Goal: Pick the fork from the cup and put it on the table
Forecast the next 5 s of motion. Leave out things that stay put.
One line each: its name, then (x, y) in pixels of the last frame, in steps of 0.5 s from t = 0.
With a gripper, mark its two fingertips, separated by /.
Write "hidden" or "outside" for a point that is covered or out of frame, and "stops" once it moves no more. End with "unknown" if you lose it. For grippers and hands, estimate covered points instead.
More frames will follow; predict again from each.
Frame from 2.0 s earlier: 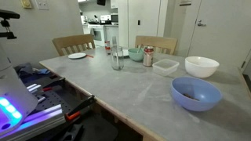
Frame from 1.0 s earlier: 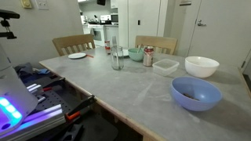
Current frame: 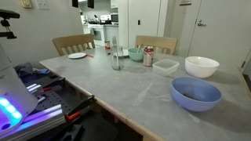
gripper: (92, 8)/(77, 7) (94, 11)/(79, 12) (105, 17)/(90, 17) (110, 22)/(98, 22) (114, 29)/(103, 27) (117, 34)/(108, 32) (117, 39)/(112, 36) (115, 41)/(113, 39) (114, 42)/(114, 41) (114, 41)/(114, 41) (115, 39)/(114, 39)

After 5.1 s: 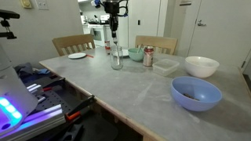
silver fork: (116, 49) (112, 41) (106, 33) (95, 31) (92, 32) (91, 34) (91, 36) (87, 39) (88, 39) (89, 40) (90, 41)
gripper: (114, 37)/(114, 37) (110, 31)/(110, 30) (101, 20)/(101, 20) (89, 19)/(89, 19) (86, 20)/(86, 20) (85, 23)/(85, 23) (88, 25)/(88, 25) (88, 29)/(88, 29) (87, 30)/(87, 30) (90, 31)/(90, 30) (94, 33)/(94, 33)

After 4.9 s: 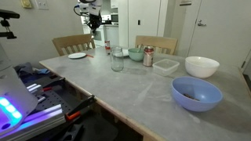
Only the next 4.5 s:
silver fork: (90, 41) (91, 42) (91, 44) (91, 48) (91, 51) (90, 53) (90, 53) (87, 55) stops
gripper: (94, 33)/(94, 33) (96, 36)/(96, 36) (96, 41)/(97, 41) (97, 46)/(97, 46) (96, 50)/(96, 50) (95, 53)/(95, 53) (93, 52)/(94, 53) (89, 50)/(95, 55) (88, 40)/(98, 45) (86, 29)/(97, 32)

